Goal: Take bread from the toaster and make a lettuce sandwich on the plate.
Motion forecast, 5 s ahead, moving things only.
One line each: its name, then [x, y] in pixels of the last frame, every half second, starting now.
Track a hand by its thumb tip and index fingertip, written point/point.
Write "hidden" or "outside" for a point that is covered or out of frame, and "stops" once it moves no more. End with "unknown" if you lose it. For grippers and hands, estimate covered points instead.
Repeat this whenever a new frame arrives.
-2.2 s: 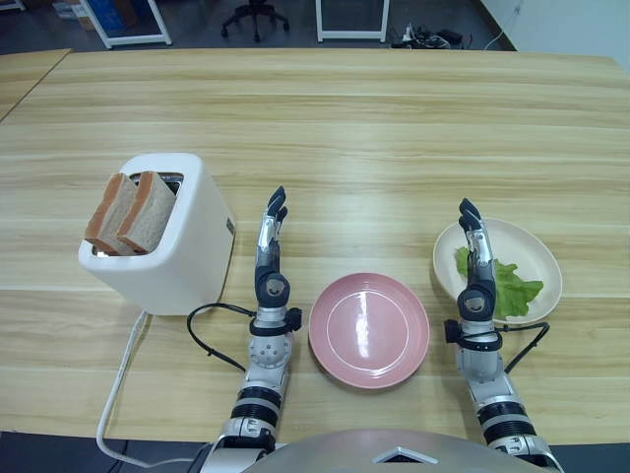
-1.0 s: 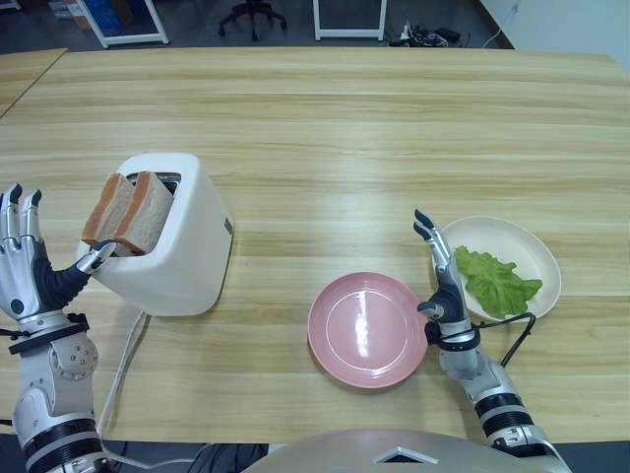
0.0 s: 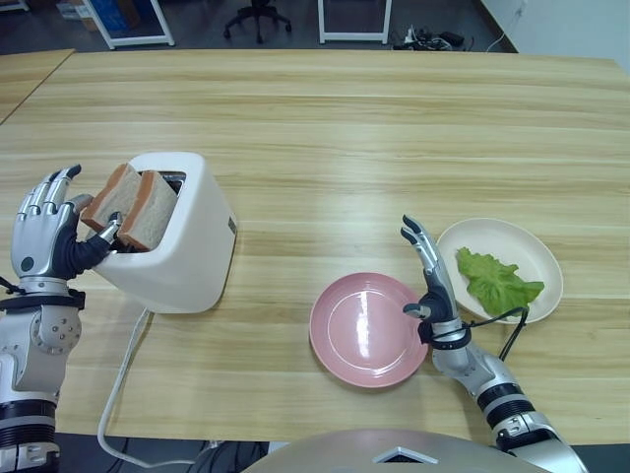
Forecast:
slice of white bread: [116, 205] [79, 166] [217, 244] [354, 323] [372, 323] [361, 303] [358, 305] stops
green lettuce leaf: [499, 283] [499, 282] [498, 281] [497, 281] [502, 277] [508, 273] [497, 248] [417, 268] [378, 290] [360, 303] [361, 296]
pink plate: [369, 330] [369, 330] [374, 335] [379, 340] [372, 329] [363, 313] stops
left robot hand: [117, 215]/[91, 198] [57, 164]/[24, 162] [196, 237]/[178, 227] [335, 310]/[331, 292] [355, 313]/[354, 293] [345, 298]/[345, 278] [346, 309]/[338, 277] [328, 306]/[319, 231] [318, 308]/[307, 217] [310, 311]/[293, 216] [238, 282]/[195, 200]
right robot hand: [404, 309]/[402, 230] [407, 306]/[406, 227] [451, 299]/[466, 233] [496, 292]/[527, 240] [513, 292]/[538, 255] [524, 293]/[537, 272] [520, 273]/[530, 254] [446, 287]/[449, 267] [409, 305]/[405, 280] [386, 324]/[377, 286] [378, 338]/[368, 270]

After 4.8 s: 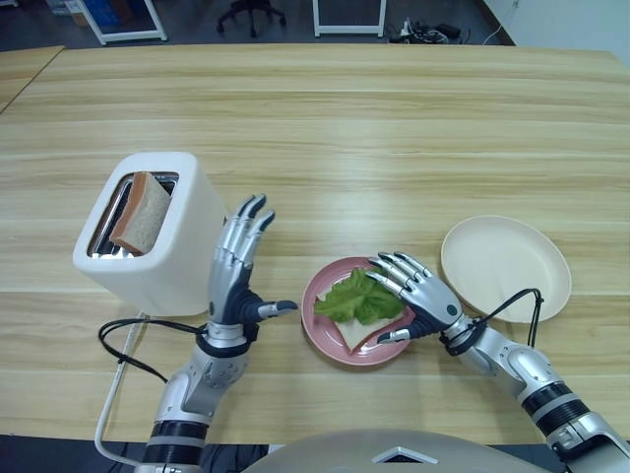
slice of white bread: [143, 215] [142, 215] [143, 215] [137, 206] [132, 197] [174, 201] [247, 214] [307, 242] [348, 293] [356, 302] [358, 297]
left robot hand: [296, 306]/[273, 212] [151, 244]/[79, 181] [142, 243]/[108, 216] [126, 215]/[98, 195] [111, 188]/[88, 174] [142, 180]/[125, 169] [206, 185]/[194, 173] [269, 207]/[261, 196] [332, 255]/[325, 245] [346, 264]/[339, 256] [330, 265]/[324, 230]
right robot hand: [378, 340]/[366, 273] [378, 334]/[371, 266] [381, 333]/[376, 266] [381, 333]/[376, 266] [381, 333]/[377, 266] [384, 329]/[382, 261] [388, 322]/[389, 252] [393, 317]/[396, 244] [397, 316]/[403, 237] [386, 372]/[360, 294] [378, 389]/[342, 320]

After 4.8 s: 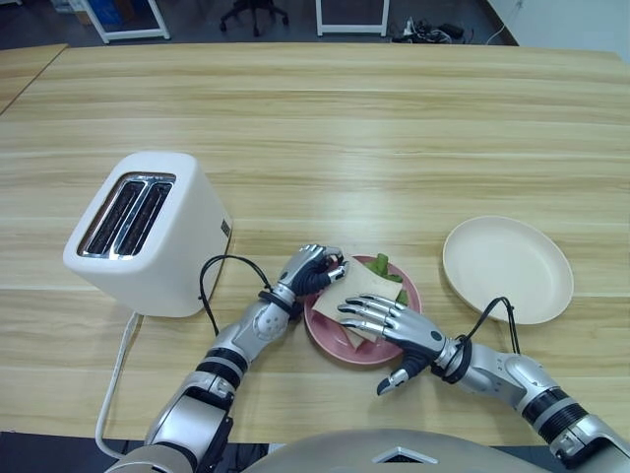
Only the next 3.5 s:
slice of white bread: [362, 307] [363, 305] [362, 289] [361, 273] [368, 236] [370, 221] stops
slice of white bread: [357, 299] [358, 295] [357, 281] [355, 267] [362, 228] [365, 213] stops
green lettuce leaf: [364, 292] [365, 289] [364, 275] [363, 261] [372, 227] [375, 213] stops
pink plate: [362, 309] [364, 306] [362, 291] [360, 276] [367, 238] [370, 223] stops
left robot hand: [346, 263]/[341, 256] [306, 267]/[298, 190] [324, 300]/[322, 254] [342, 332]/[345, 318] [334, 279]/[335, 262] [299, 276]/[304, 206] [273, 298]/[285, 196] [280, 299]/[283, 206]
right robot hand: [378, 391]/[342, 322] [379, 386]/[342, 317] [378, 364]/[359, 323] [376, 341]/[376, 329] [372, 285]/[373, 269] [413, 281]/[418, 216] [446, 305]/[448, 205] [451, 315]/[448, 210]

